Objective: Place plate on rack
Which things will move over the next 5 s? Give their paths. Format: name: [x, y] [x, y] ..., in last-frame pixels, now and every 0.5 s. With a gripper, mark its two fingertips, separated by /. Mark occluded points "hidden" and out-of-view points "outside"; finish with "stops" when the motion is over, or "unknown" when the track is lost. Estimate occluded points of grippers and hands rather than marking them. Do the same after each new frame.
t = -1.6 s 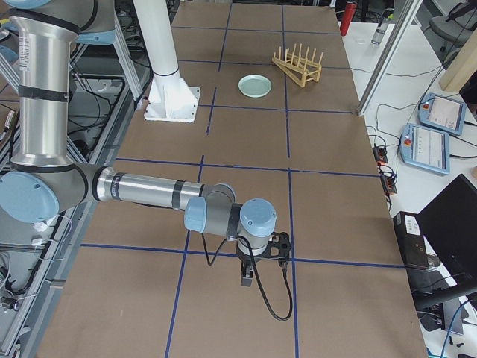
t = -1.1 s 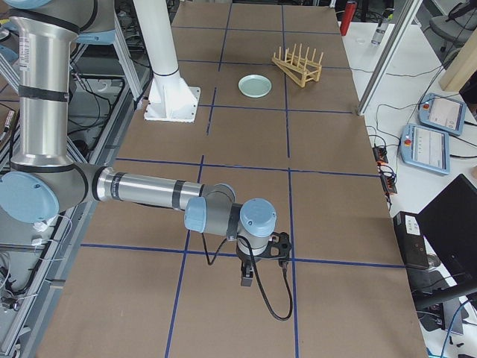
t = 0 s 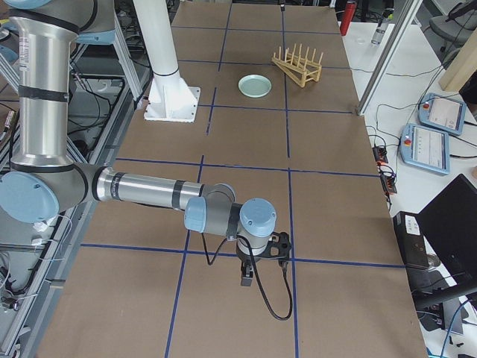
pale green plate: [255, 86] [255, 86] [255, 86] [255, 86] [255, 86] [256, 86] [258, 85] [274, 69] [294, 50] [304, 39] [312, 32]
right gripper: [283, 11]/[282, 9] [279, 40]/[277, 38] [274, 69]/[272, 67] [270, 92]/[267, 89] [266, 96]/[264, 94] [264, 96]/[262, 94] [264, 92]/[263, 90] [280, 68]/[278, 67] [300, 38]/[298, 38] [309, 24]/[307, 24] [316, 14]/[314, 14]

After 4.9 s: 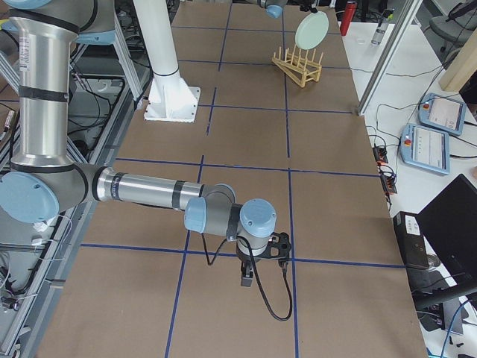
pale green plate: [312, 31] [312, 36] [313, 41] [312, 47] [310, 51] [309, 53] stops
right gripper: [316, 13]/[314, 13] [317, 19]/[315, 19] [318, 25]/[316, 25] [317, 31]/[315, 32] [316, 35]/[313, 36] [311, 35]/[309, 36] [300, 34]/[298, 34] [289, 33]/[288, 32] outside outside outside

